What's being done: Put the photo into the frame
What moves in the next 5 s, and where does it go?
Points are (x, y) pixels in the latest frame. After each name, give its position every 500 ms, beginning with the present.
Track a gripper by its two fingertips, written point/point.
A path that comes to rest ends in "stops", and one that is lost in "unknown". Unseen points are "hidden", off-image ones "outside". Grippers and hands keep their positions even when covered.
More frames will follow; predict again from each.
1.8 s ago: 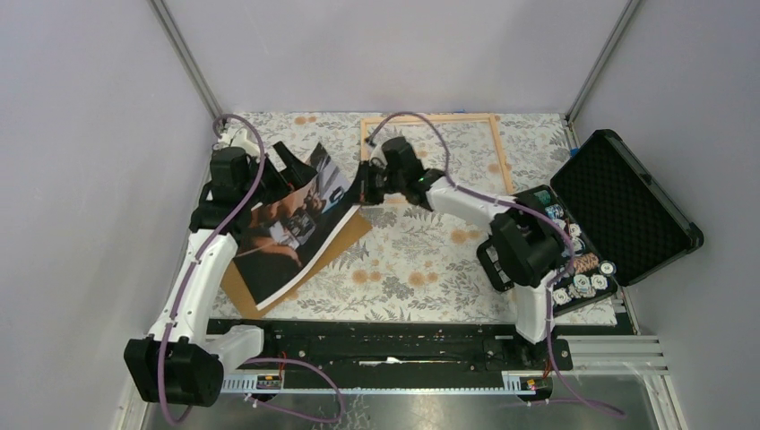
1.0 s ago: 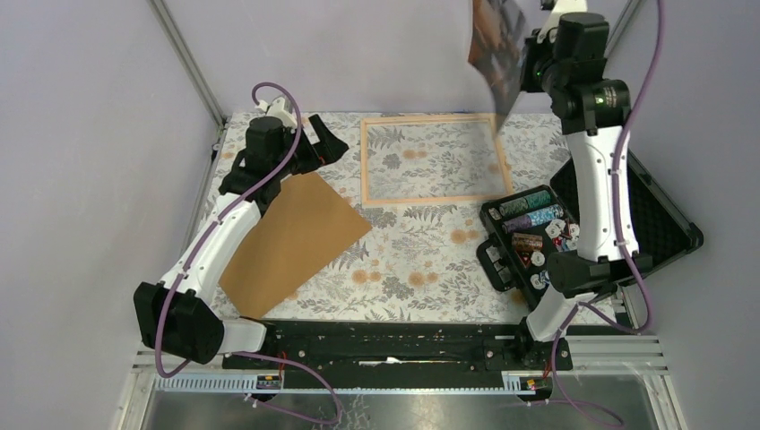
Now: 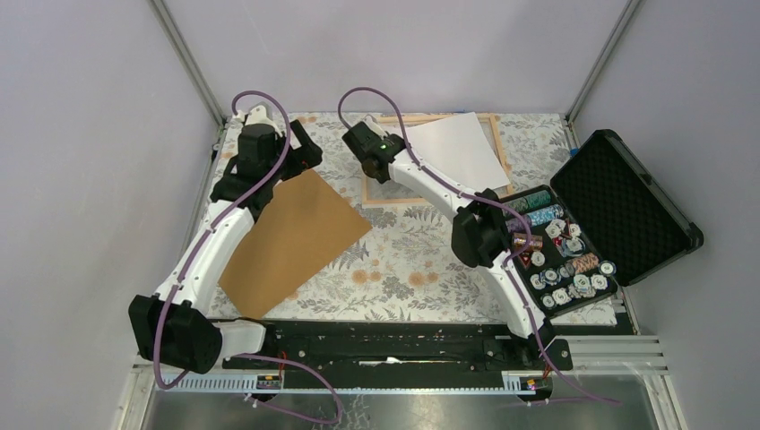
printed photo with white back: (444, 154) (442, 155) (444, 154) (450, 152) (448, 154) (441, 157) (432, 160) stops
robot's left gripper: (289, 164)/(319, 150) (288, 162)/(318, 148) (288, 162)/(319, 148) (290, 162)/(320, 149) (290, 162)/(321, 149) (289, 162)/(320, 148) (295, 163)/(325, 149) (299, 163)/(329, 150) (341, 198)/(367, 186) (363, 193)/(386, 182) (367, 192)/(387, 179)
robot's right gripper: (410, 161)/(410, 161) (408, 159)/(408, 159) (415, 153)/(415, 153) (433, 155)/(433, 155) (438, 146)/(439, 146) (378, 164)/(408, 156) (380, 177)/(405, 179) (374, 195)/(386, 197) (405, 192)/(418, 194) (418, 203)/(433, 207) (418, 195)/(433, 198)

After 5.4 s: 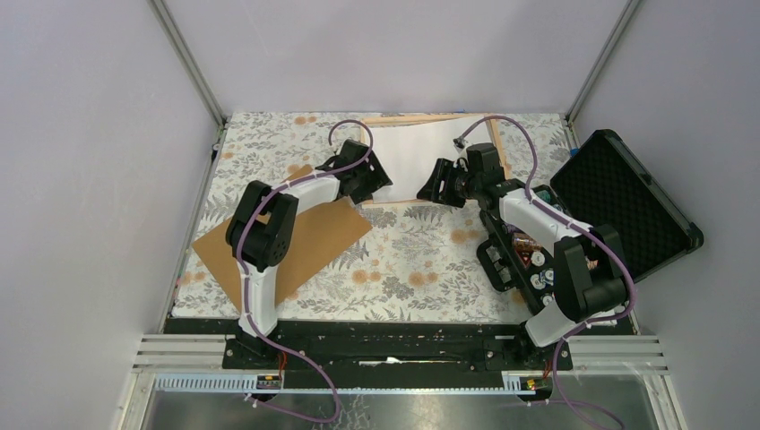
robot's left gripper: (371, 196)/(390, 183) (372, 195)/(392, 181) (373, 195)/(393, 181) (374, 195)/(393, 181) (374, 194)/(393, 181) (364, 189)/(387, 174) (346, 151)/(371, 141) (346, 157)/(371, 147) stops
robot's right gripper: (418, 196)/(433, 199) (420, 194)/(436, 199) (455, 188)/(466, 202) (453, 184)/(459, 195) (455, 183)/(457, 187) (454, 183)/(454, 183) (450, 184)/(450, 184) (449, 182)/(449, 182) (447, 184)/(447, 184) (441, 174)/(455, 196) (444, 183)/(469, 196)

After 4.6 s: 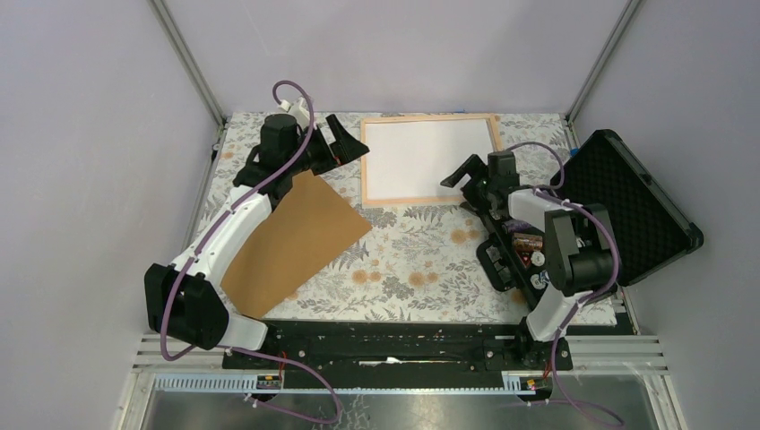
brown backing board: (283, 240) (283, 240) (283, 240) (283, 240) (283, 240) (286, 238) (304, 230) (308, 228) (307, 228) (305, 222) (316, 181)
robot's left gripper: (344, 159)/(368, 148) (345, 160)/(369, 150) (302, 215)/(330, 198) (288, 263)/(312, 240) (290, 265)/(312, 241) (301, 254)/(321, 230) (326, 240)/(346, 218) (328, 239)/(348, 218) (328, 239)/(349, 218) (330, 240)/(352, 220) (313, 186)/(339, 172)
robot's right gripper: (442, 183)/(460, 203) (421, 185)/(446, 195) (368, 214)/(384, 223) (366, 213)/(377, 218) (359, 219)/(368, 223) (362, 212)/(368, 220) (387, 204)/(392, 214) (397, 207)/(404, 217) (381, 215)/(386, 222) (369, 215)/(372, 219) (361, 199)/(361, 199)

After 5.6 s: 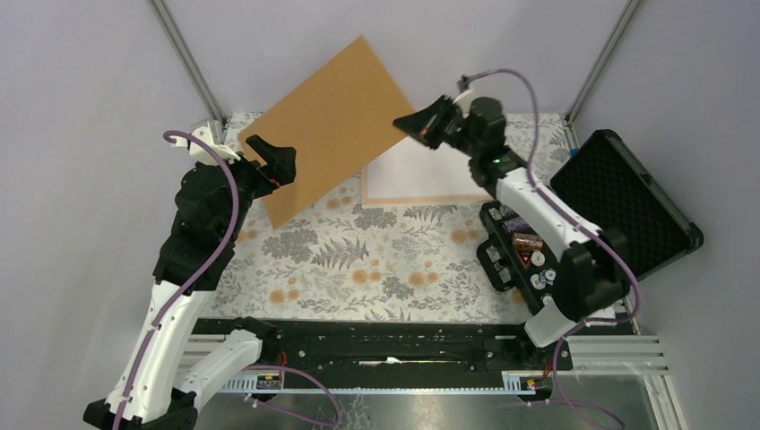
brown backing board: (329, 131) (432, 75) (459, 87) (476, 97) (471, 102) (468, 105) (468, 105) (467, 106) (466, 106) (465, 109) (462, 114)
robot's left gripper: (258, 161)/(292, 148) (261, 168)/(296, 155) (314, 183)/(344, 173) (322, 169)/(352, 160) (318, 170)/(349, 162) (317, 172)/(349, 164) (317, 173)/(349, 166) (317, 173)/(349, 166) (317, 173)/(349, 166) (317, 173)/(349, 166) (303, 174)/(337, 166)
robot's right gripper: (395, 122)/(395, 122) (475, 73)/(475, 73) (495, 85)/(495, 85) (475, 92)/(475, 92) (464, 90)/(464, 90) (457, 96)/(457, 96) (454, 99)/(454, 99) (449, 104)/(449, 104) (449, 107)/(449, 107) (450, 107)/(450, 107) (440, 115)/(443, 113)

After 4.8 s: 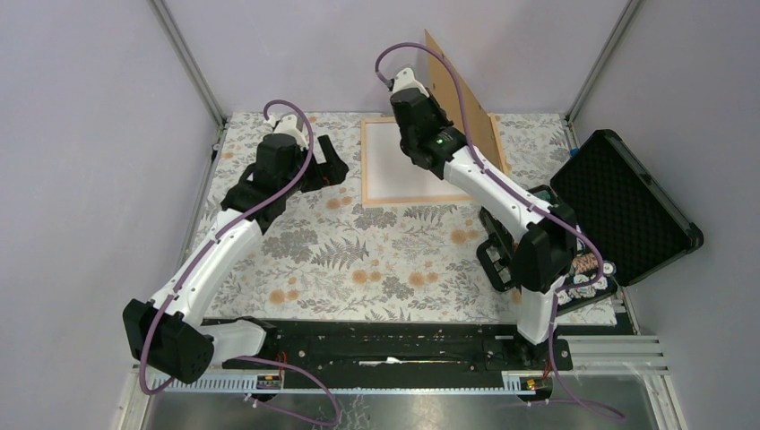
brown backing board: (464, 110) (459, 118) (457, 125) (448, 144) (443, 156) (443, 157) (443, 157) (443, 157) (443, 157) (443, 158) (438, 162)
robot's left gripper: (314, 174)/(346, 167) (292, 174)/(327, 165) (288, 173)/(323, 163) (280, 172)/(315, 160) (281, 170)/(314, 158) (283, 171)/(317, 159) stops
robot's right gripper: (444, 112)/(444, 112) (434, 124)/(440, 121) (421, 139)/(442, 126) (399, 167)/(427, 151) (370, 173)/(400, 162) (369, 167)/(387, 168) (366, 182)/(379, 185) (365, 184)/(377, 186) (363, 196)/(377, 194) (372, 202)/(390, 199) (364, 207)/(375, 204)

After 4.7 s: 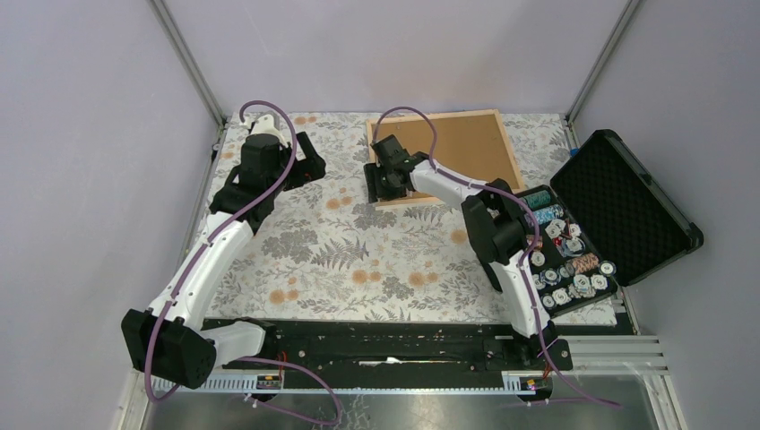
brown backing board: (443, 158) (431, 170) (413, 190) (413, 190) (413, 190) (413, 190) (407, 190) (383, 191) (376, 192) stops
light wooden picture frame: (443, 158) (431, 170) (413, 190) (413, 190) (413, 190) (413, 190) (407, 190) (383, 191) (376, 192) stops
robot's left gripper: (290, 172)/(323, 161) (285, 172)/(318, 160) (280, 171)/(312, 158) (303, 174)/(331, 163) (295, 166)/(324, 154) (301, 166)/(328, 156) (304, 166)/(331, 157) (306, 166)/(332, 157) (310, 167)/(337, 159) stops
robot's right gripper: (370, 201)/(387, 199) (359, 220)/(366, 216) (360, 267)/(379, 250) (379, 232)/(410, 230) (417, 229)/(435, 239) (420, 232)/(435, 242) (422, 232)/(430, 236) (417, 225)/(425, 225) (408, 221)/(436, 216) (402, 234)/(426, 228) (402, 238)/(424, 233)

